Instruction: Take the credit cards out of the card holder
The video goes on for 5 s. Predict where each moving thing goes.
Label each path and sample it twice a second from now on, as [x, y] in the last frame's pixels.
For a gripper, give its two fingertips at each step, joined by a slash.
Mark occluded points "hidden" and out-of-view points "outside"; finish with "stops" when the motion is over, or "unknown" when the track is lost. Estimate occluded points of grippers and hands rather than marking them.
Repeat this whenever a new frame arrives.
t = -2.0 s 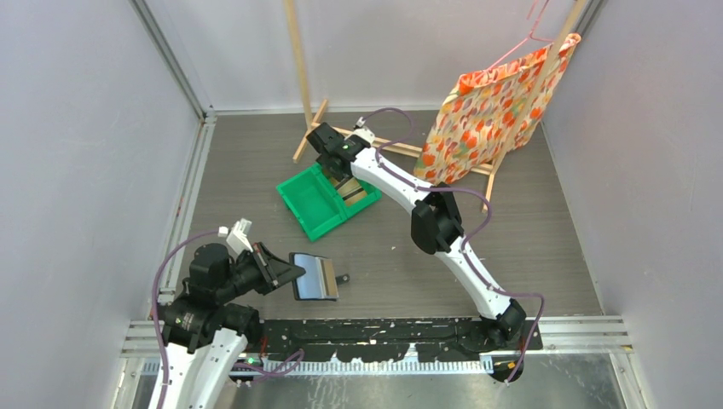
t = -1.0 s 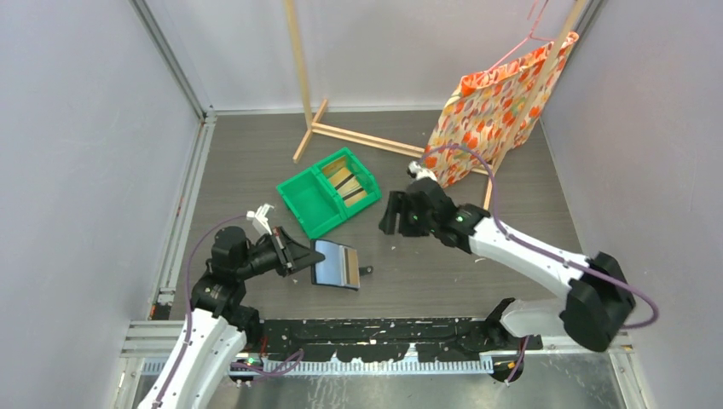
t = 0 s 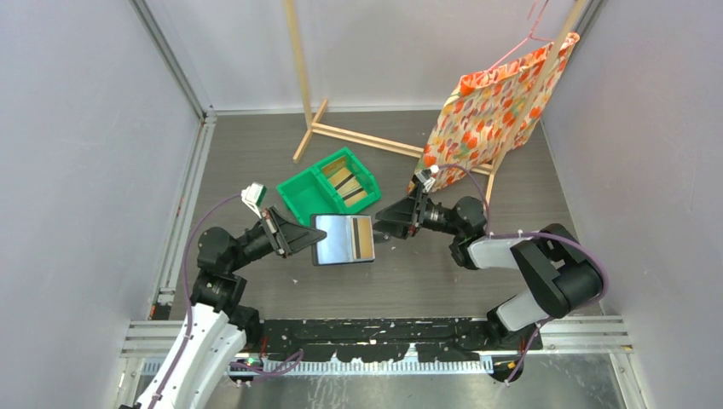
black card holder with blue sleeves: [343, 238] [346, 238] [347, 242] [354, 245] stops
robot's left gripper: [325, 231]/[325, 231] [325, 230]/[325, 230] [324, 235]/[324, 235] [308, 232]/[318, 228] [323, 240]/[330, 233] [354, 253]/[361, 248] [358, 248]/[362, 245] [357, 245]/[358, 244] [355, 244]/[355, 244] [346, 247]/[347, 247] [348, 248]/[348, 248]
robot's right gripper: [375, 216]/[372, 225] [365, 228]/[362, 232] [364, 232]/[364, 232] [370, 238]/[370, 239] [373, 240]/[374, 240] [372, 238]/[373, 239] stops

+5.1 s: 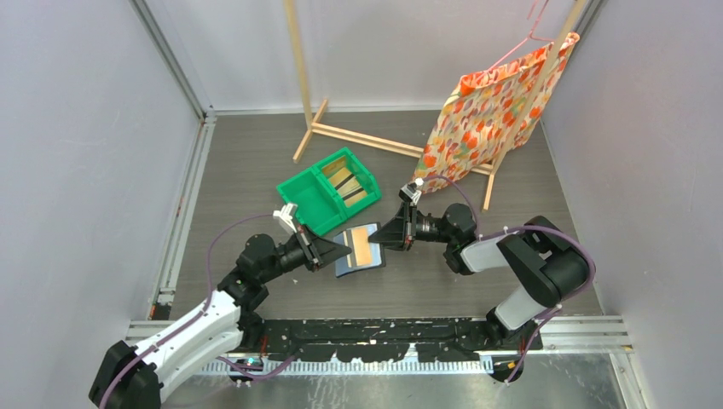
black card holder with blue sleeves: [357, 250] [356, 251] [354, 250] [362, 248] [378, 246] [386, 251] [387, 255] stops
gold card with black stripe: [358, 247] [358, 246] [353, 246] [348, 245] [341, 237] [346, 191] [346, 164] [340, 170] [337, 166] [334, 168] [332, 169]
robot's left gripper: [349, 248]/[349, 248] [349, 248]/[349, 247] [345, 248]/[345, 247] [338, 251]/[339, 250] [333, 239]/[333, 239] [340, 186]/[341, 186] [341, 159]/[342, 159] [339, 168]/[340, 168] [340, 156]/[340, 157] [336, 164]/[337, 164] [331, 167]/[331, 167]
robot's right gripper: [368, 239]/[367, 241] [367, 240]/[367, 241] [368, 239]/[368, 239] [370, 239]/[370, 239] [385, 236]/[385, 236] [391, 240]/[391, 240] [399, 249]/[399, 249] stops

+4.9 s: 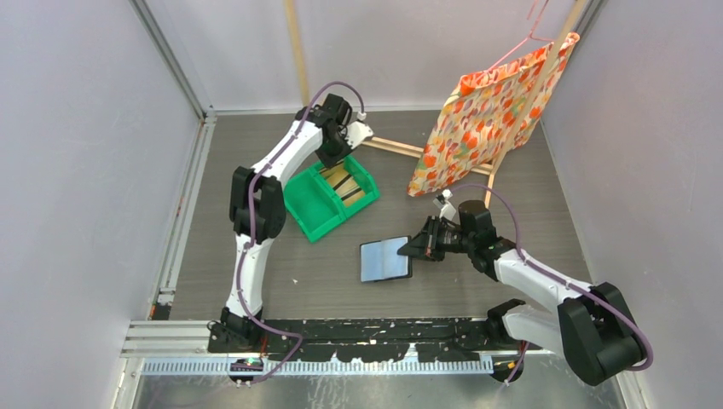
robot's left gripper: [332, 167]/[332, 168] [332, 166]/[332, 166] [330, 166]/[331, 167] [328, 165]/[330, 167] [323, 157]/[326, 160] [322, 145]/[328, 149] [321, 160]/[330, 163] [348, 238]/[356, 239] [362, 257]/[369, 257] [350, 267]/[357, 267] [352, 268]/[359, 268]
robot's right gripper: [399, 253]/[400, 253] [399, 253]/[399, 253] [399, 253]/[399, 253] [398, 253]/[398, 254] [398, 253]/[398, 253] [397, 253]/[397, 253] [396, 252]/[396, 252] [402, 246]/[416, 258] [402, 251]/[421, 259] [390, 254]/[409, 261] [381, 252]/[399, 259]

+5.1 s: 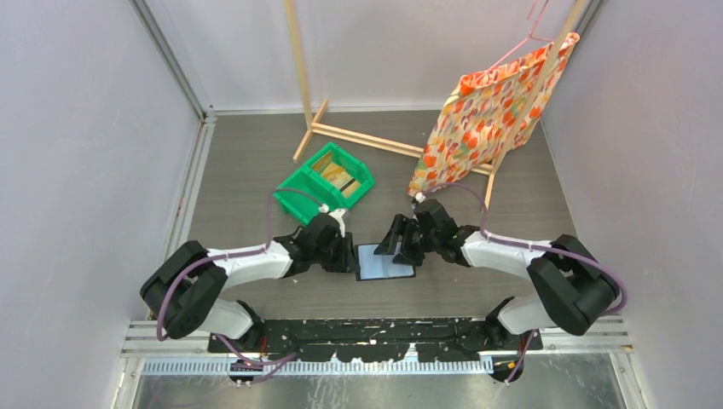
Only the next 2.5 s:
robot's left gripper: [352, 267]/[359, 268] [350, 269]/[357, 269] [354, 268]/[361, 267] [359, 266]/[365, 265] [335, 230]/[344, 230] [284, 225]/[294, 224]
robot's right gripper: [376, 252]/[392, 260] [389, 249]/[407, 256] [383, 248]/[400, 255] [373, 249]/[388, 256] [426, 202]/[459, 211] [453, 206]/[489, 218]

